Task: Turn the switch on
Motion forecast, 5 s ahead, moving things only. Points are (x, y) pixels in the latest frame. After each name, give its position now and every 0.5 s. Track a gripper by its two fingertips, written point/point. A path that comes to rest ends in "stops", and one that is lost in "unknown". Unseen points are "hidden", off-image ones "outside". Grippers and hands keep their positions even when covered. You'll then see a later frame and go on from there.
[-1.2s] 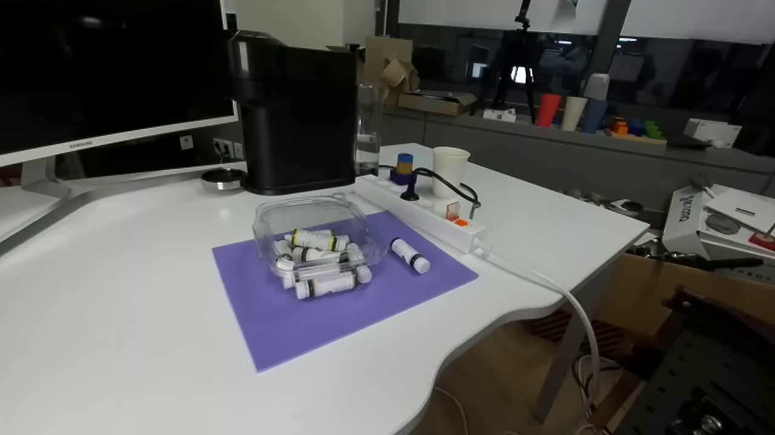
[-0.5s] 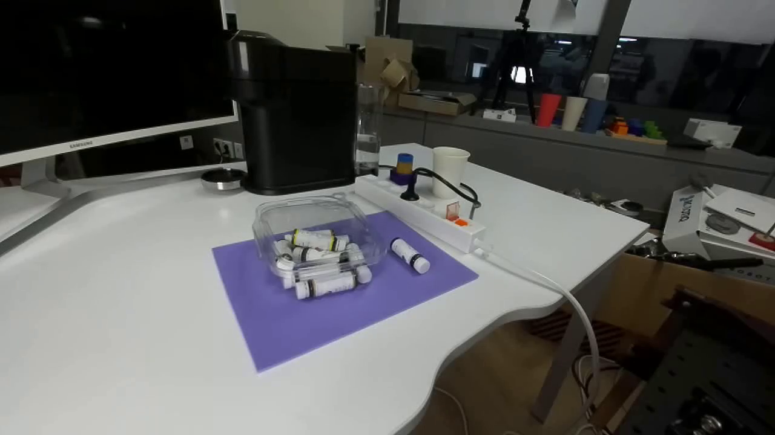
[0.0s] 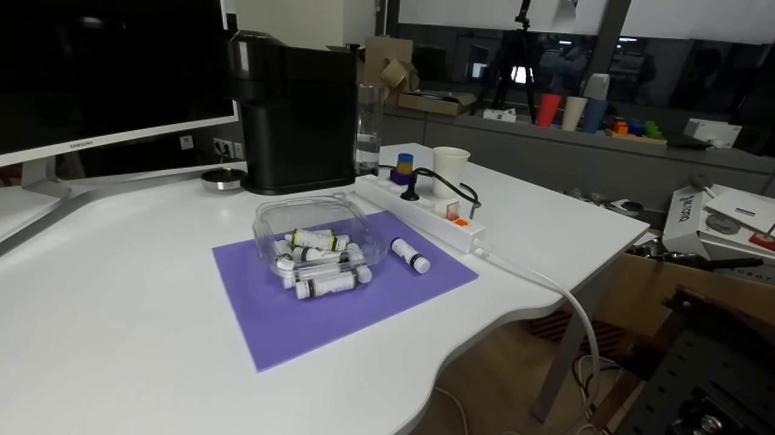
black robot gripper: outside outside (458, 106)/(471, 111) (463, 141)/(469, 142) (469, 150)/(473, 150) (475, 169)/(480, 169) (473, 187)/(477, 187) (469, 205)/(474, 204) (466, 216)/(471, 215) (464, 219)/(469, 218) (462, 223)/(467, 221)

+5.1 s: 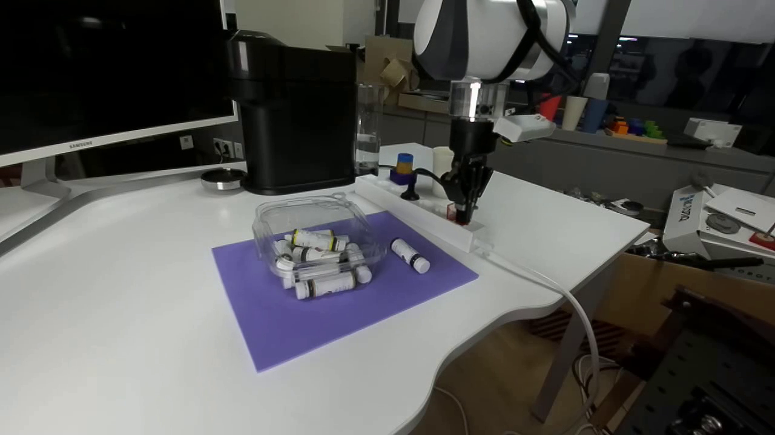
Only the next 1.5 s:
black robot gripper: (461, 224)/(466, 222) (459, 202)/(467, 200) (456, 181)/(467, 178) (454, 161)/(467, 157)

